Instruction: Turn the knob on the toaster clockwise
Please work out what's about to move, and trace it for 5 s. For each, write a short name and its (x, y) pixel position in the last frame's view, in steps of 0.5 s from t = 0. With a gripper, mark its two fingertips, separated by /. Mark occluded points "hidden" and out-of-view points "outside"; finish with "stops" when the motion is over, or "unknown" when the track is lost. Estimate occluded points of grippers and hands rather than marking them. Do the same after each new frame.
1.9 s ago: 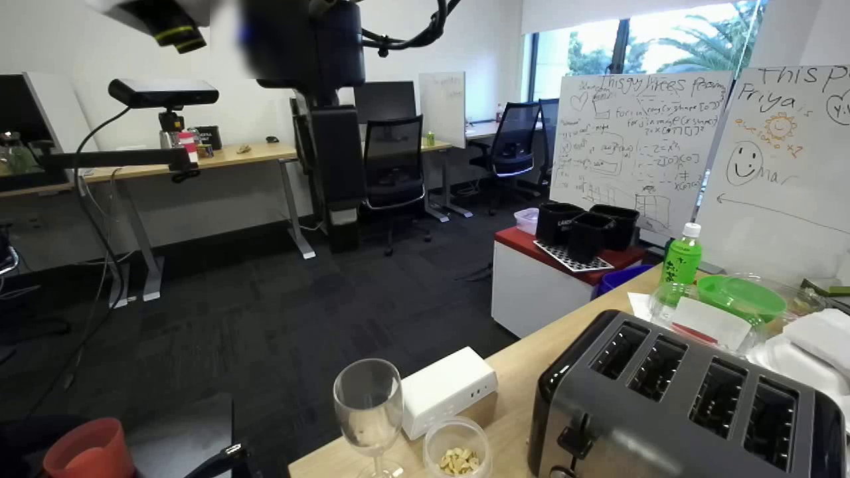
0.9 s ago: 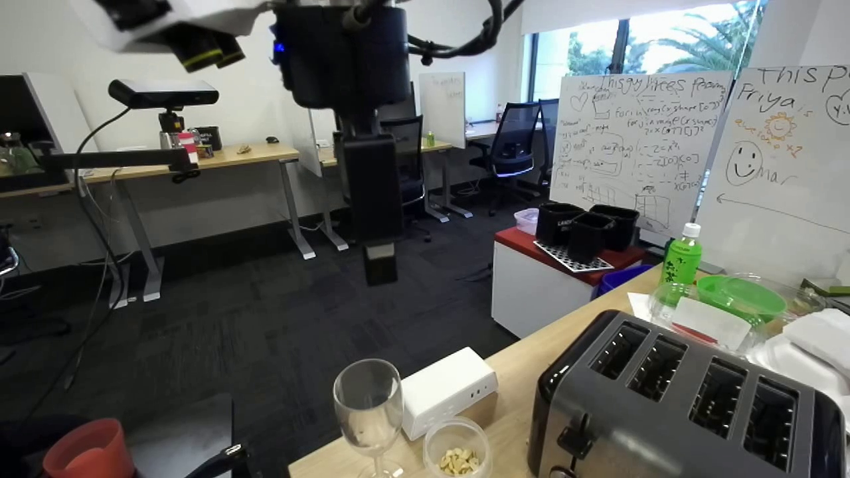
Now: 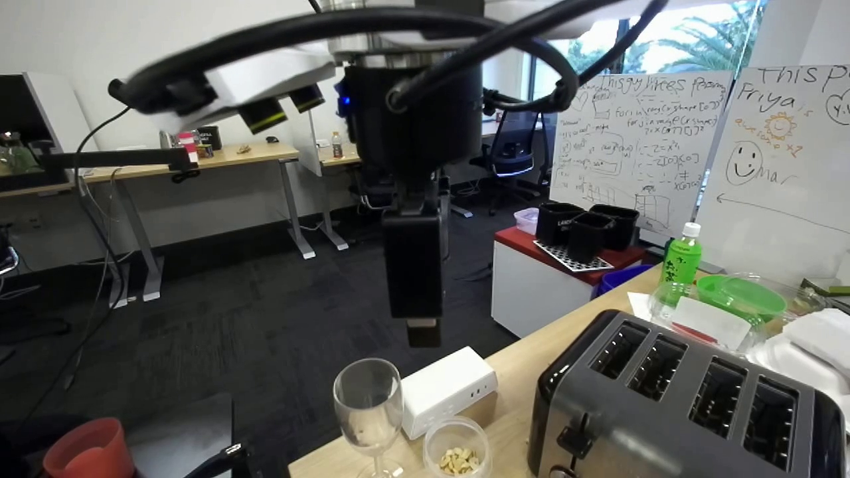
robot gripper: (425, 344)/(425, 300) (418, 420)/(465, 361) (413, 449)/(497, 398) (420, 465)/(515, 433) outside outside outside (447, 472)/(531, 440) (471, 469)/(527, 430) (501, 465)/(525, 424) (532, 458)/(530, 424)

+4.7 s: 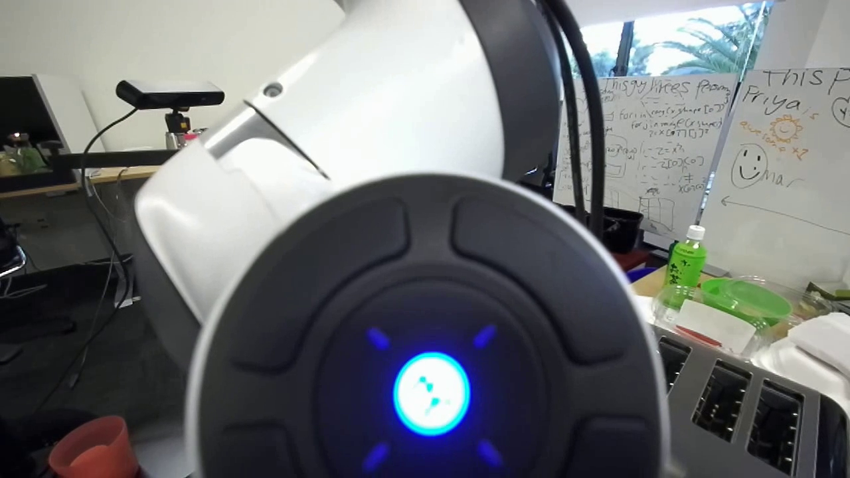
robot gripper: (518, 462)/(525, 422) (544, 454)/(536, 425) (582, 449)/(568, 425) (583, 451)/(571, 428) (588, 451)/(577, 430) (593, 449)/(582, 429) (599, 449)/(588, 430) (608, 459)/(597, 440) (618, 470)/(607, 453) (624, 470)/(613, 453) (631, 459)/(620, 442)

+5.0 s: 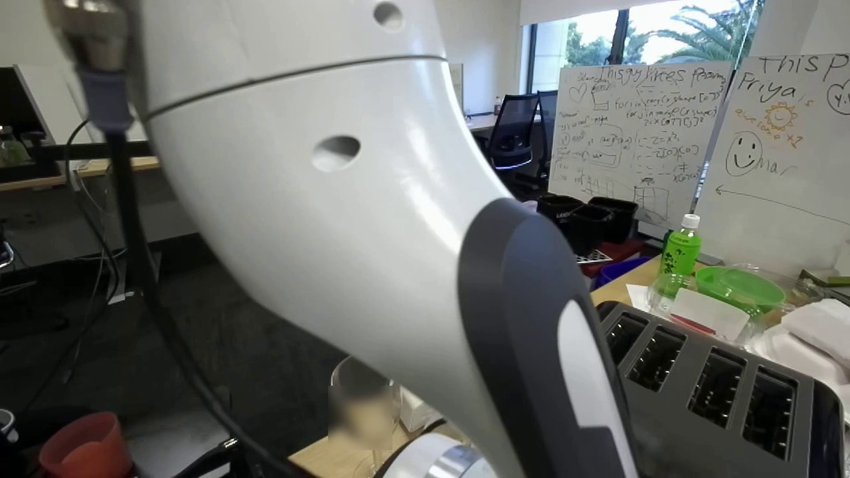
dark grey four-slot toaster: (683, 410) (671, 397) (666, 391) (663, 388) (662, 387) (661, 387) (660, 392) (661, 392) (663, 392) stops
robot gripper: (631, 459)/(620, 442) (642, 452)/(631, 438) (638, 440)/(627, 427) (632, 433)/(621, 419) (631, 431)/(620, 418) (630, 431)/(619, 418) (639, 450)/(627, 437) (647, 465)/(634, 451) outside outside outside

